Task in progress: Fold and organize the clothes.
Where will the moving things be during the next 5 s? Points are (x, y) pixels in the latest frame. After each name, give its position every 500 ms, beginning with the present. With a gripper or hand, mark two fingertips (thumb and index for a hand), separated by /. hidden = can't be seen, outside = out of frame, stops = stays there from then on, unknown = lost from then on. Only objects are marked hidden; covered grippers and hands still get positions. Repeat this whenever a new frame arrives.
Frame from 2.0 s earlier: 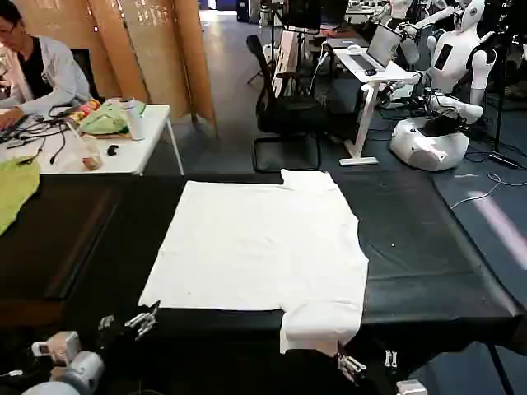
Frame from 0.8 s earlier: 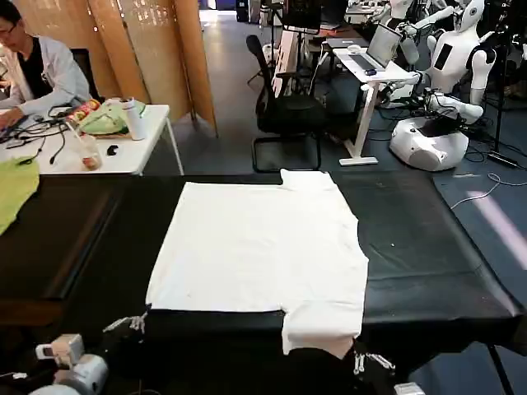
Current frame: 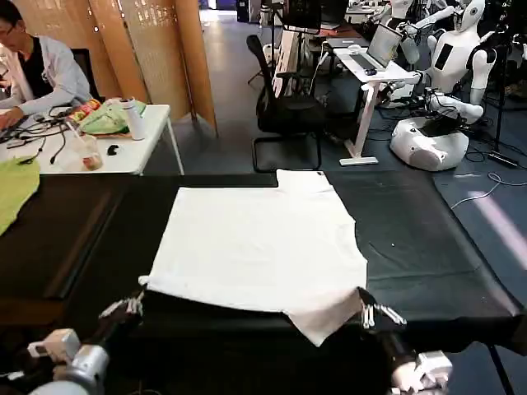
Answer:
white T-shirt: (263, 250) (262, 233) (262, 225) (261, 222) (260, 222) (260, 222) (260, 222) (260, 222) (259, 233) (258, 245) (256, 251)
robot's left gripper: (148, 285)/(148, 285) (149, 260)/(149, 260) (155, 245)/(155, 245) (164, 234)/(164, 234) (155, 233)/(182, 235) (154, 258)/(180, 257) (163, 260)/(165, 260) (163, 262)/(163, 262) (158, 268)/(158, 268) (152, 288)/(152, 288) (134, 296)/(164, 300)
robot's right gripper: (357, 269)/(357, 269) (343, 234)/(343, 234) (336, 214)/(336, 214) (337, 207)/(337, 207) (330, 221)/(356, 217) (334, 244)/(360, 236) (339, 243)/(347, 240) (347, 245)/(347, 245) (362, 265)/(362, 265) (367, 299)/(367, 299) (347, 306)/(377, 301)

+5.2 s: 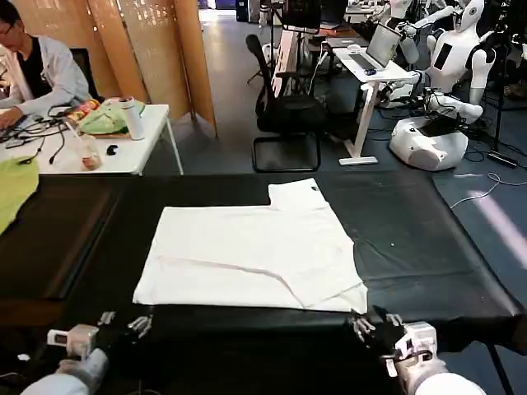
white T-shirt: (255, 253) (255, 253) (255, 253) (255, 253) (256, 253) (258, 253) (258, 252) (257, 250) (256, 253) (257, 261) (256, 268)
hand on the left: (5, 124)/(0, 129) (5, 123)/(0, 128) (4, 116)/(0, 119) (2, 83)/(0, 79) (3, 47)/(0, 39) (6, 46)/(2, 37) stops
hand on the right: outside outside (518, 181)/(503, 185) (508, 177)/(492, 184) (504, 176)/(489, 184) (504, 176)/(488, 185) (506, 174)/(491, 182) (517, 171)/(504, 177) (525, 173)/(517, 176) outside outside
robot's left gripper: (132, 303)/(162, 307) (139, 273)/(169, 274) (141, 222)/(166, 220) (155, 209)/(178, 206) (161, 208)/(183, 206) (169, 204)/(172, 204) (173, 205)/(173, 205) (170, 199)/(170, 199) (156, 197)/(156, 197) (147, 217)/(147, 217) (151, 251)/(151, 251)
robot's right gripper: (347, 300)/(378, 295) (337, 248)/(365, 243) (320, 200)/(343, 196) (314, 187)/(336, 185) (314, 190)/(335, 188) (318, 194)/(328, 193) (324, 192)/(324, 192) (320, 179)/(320, 179) (329, 174)/(329, 174) (342, 208)/(342, 208) (345, 241)/(345, 241)

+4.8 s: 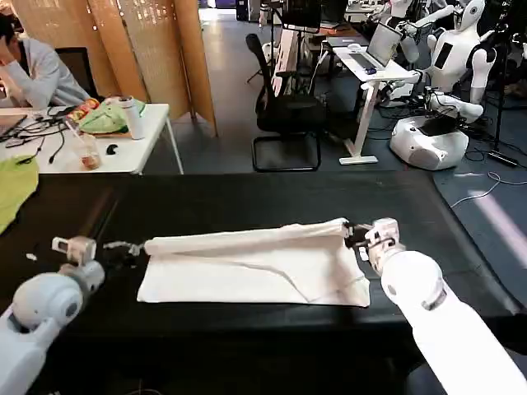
white T-shirt: (257, 267) (255, 269) (254, 272) (254, 272) (254, 272) (251, 272) (239, 269) (238, 271) (238, 271) (241, 271) (226, 271)
hand on the right: outside outside outside (525, 200)/(521, 202) (525, 208)/(517, 211) (525, 209)/(514, 214) (525, 204)/(514, 207) (523, 209)/(512, 212) (525, 227)/(518, 231) (525, 241)/(523, 244) (525, 236)/(521, 239)
robot's left gripper: (150, 236)/(150, 236) (149, 271)/(149, 271) (132, 275)/(159, 282) (136, 243)/(163, 245) (152, 242)/(164, 240) (163, 245)/(163, 245) (137, 237)/(162, 239) (127, 236)/(153, 237) (127, 260)/(152, 256) (143, 273)/(146, 273) (150, 274)/(150, 274)
robot's right gripper: (346, 223)/(346, 223) (341, 260)/(341, 260) (334, 261)/(361, 252) (337, 232)/(364, 227) (339, 230)/(361, 229) (345, 231)/(345, 231) (320, 228)/(345, 227) (332, 228)/(359, 225) (342, 233)/(370, 230) stops

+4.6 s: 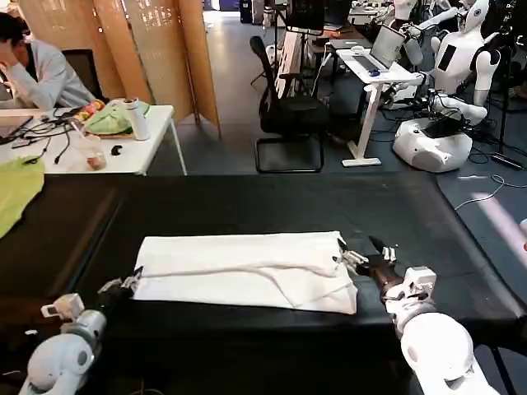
white T-shirt: (242, 272) (222, 271) (201, 271) (213, 269) (231, 269) (242, 270) stops
hand on the right: (525, 244)/(524, 246) (525, 234)/(520, 238) (525, 224)/(516, 230) outside outside outside outside outside outside outside outside
robot's left gripper: (144, 274)/(145, 274) (149, 273)/(149, 273) (114, 267)/(114, 267) (123, 262)/(123, 262) (213, 249)/(213, 249) (267, 260)/(267, 260) (282, 256)/(282, 256) (277, 260)/(299, 258) (266, 237)/(289, 238) (219, 244)/(243, 246) (194, 253)/(219, 254)
robot's right gripper: (341, 234)/(369, 232) (339, 233)/(367, 230) (339, 233)/(367, 232) (337, 239)/(366, 237) (349, 245)/(379, 245) (349, 249)/(378, 249) (345, 251)/(375, 250) (340, 257)/(369, 254) (312, 265)/(340, 257) (287, 256)/(313, 247) (302, 235)/(327, 226)

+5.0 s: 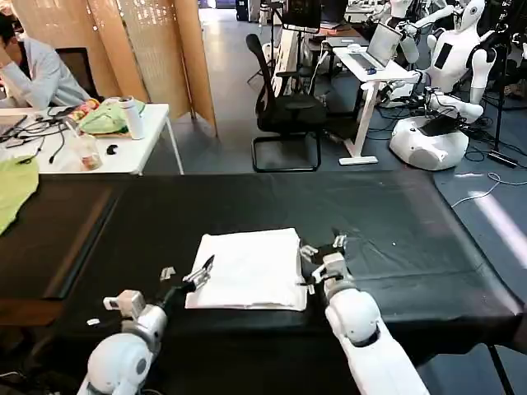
white T-shirt: (246, 271) (249, 269) (252, 268) (254, 267) (246, 267) (238, 267) (230, 267) (222, 265) (214, 262) (216, 263) (231, 268)
robot's left gripper: (194, 253)/(219, 254) (189, 262)/(213, 261) (188, 267)/(213, 265) (187, 270)/(212, 268) (193, 268)/(213, 262) (208, 264)/(208, 264) (200, 261)/(200, 261) (117, 243)/(117, 243) (140, 225)/(140, 225) (237, 240)/(262, 245) (228, 231)/(254, 239)
robot's right gripper: (302, 235)/(327, 226) (289, 236)/(314, 231) (292, 242)/(294, 242) (285, 234)/(309, 231) (295, 232)/(321, 229) (300, 230)/(327, 227) (304, 232)/(332, 229) (309, 236)/(337, 233) (310, 240)/(338, 238) (290, 252)/(316, 250) (267, 266)/(292, 265)

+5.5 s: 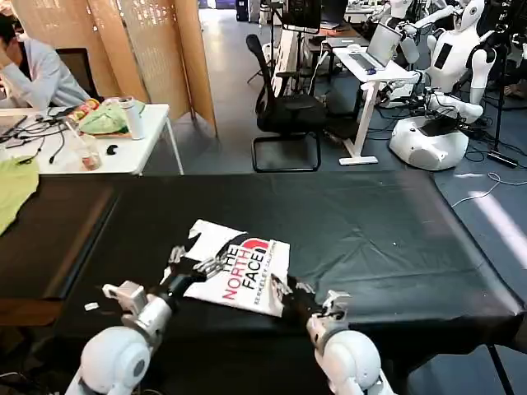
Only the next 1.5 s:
white T-shirt: (231, 268) (238, 264) stops
robot's left gripper: (209, 235)/(235, 241) (199, 239)/(227, 245) (192, 247)/(220, 252) (175, 265)/(206, 269)
robot's right gripper: (279, 270)/(286, 271) (288, 258)/(291, 258) (293, 255)/(318, 253) (320, 275)/(352, 269)

